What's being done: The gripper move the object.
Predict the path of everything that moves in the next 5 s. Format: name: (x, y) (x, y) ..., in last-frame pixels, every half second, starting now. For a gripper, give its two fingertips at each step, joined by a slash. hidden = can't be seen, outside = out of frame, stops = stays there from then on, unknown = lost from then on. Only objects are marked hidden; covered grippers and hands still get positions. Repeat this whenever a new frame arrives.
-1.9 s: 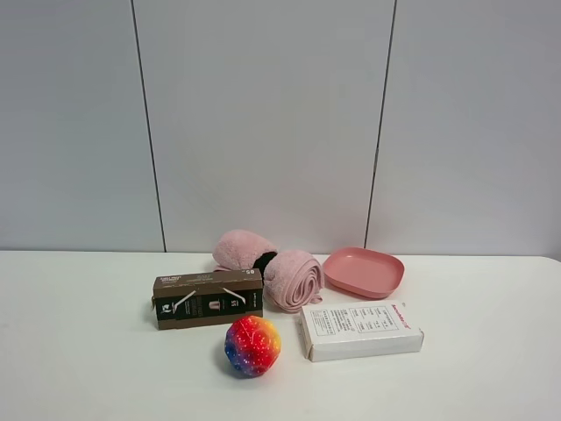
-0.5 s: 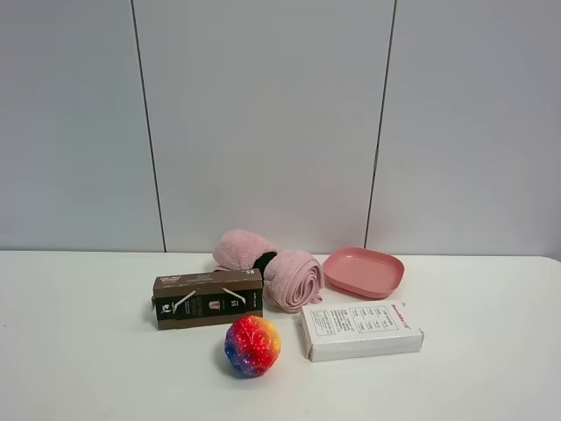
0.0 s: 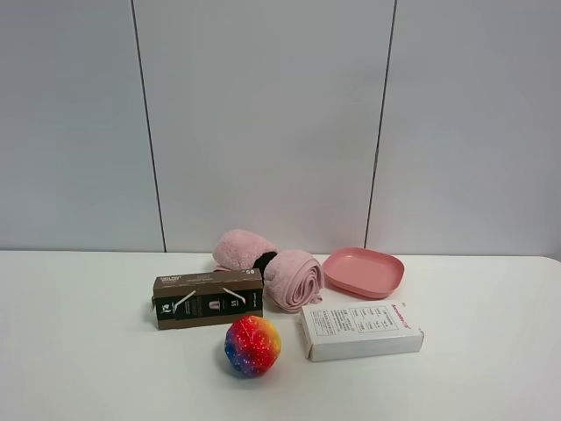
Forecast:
rolled pink towel with black band: (268, 268) (268, 268) (268, 268) (268, 268) (268, 268) (268, 268) (271, 269) (275, 211) (279, 114) (250, 49) (100, 119)
black two-finger gripper: outside (350, 55)/(405, 54) (304, 149)/(362, 135) (267, 231)/(322, 208) (255, 261)/(305, 235) (250, 283)/(295, 254) (255, 287)/(283, 268) (263, 231)/(280, 219) (270, 142)/(287, 132) (244, 84)/(261, 75) (75, 138)/(115, 135)

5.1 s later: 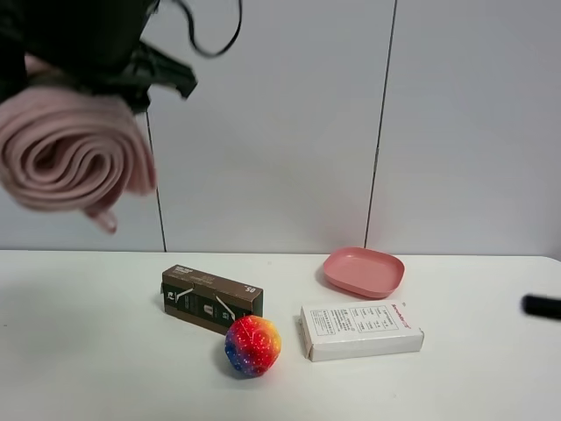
rolled pink towel with black band: (63, 137) (62, 301) (90, 341) (99, 362) (128, 344) (124, 347) (121, 351) stops
black two-finger gripper: (33, 152)/(79, 150) (43, 314)/(88, 313) (74, 348)/(116, 350) (82, 368)/(122, 371) (110, 346)/(149, 351) (96, 321)/(151, 326) (82, 296)/(154, 301) (96, 143)/(181, 134) (129, 39)/(219, 18) outside outside

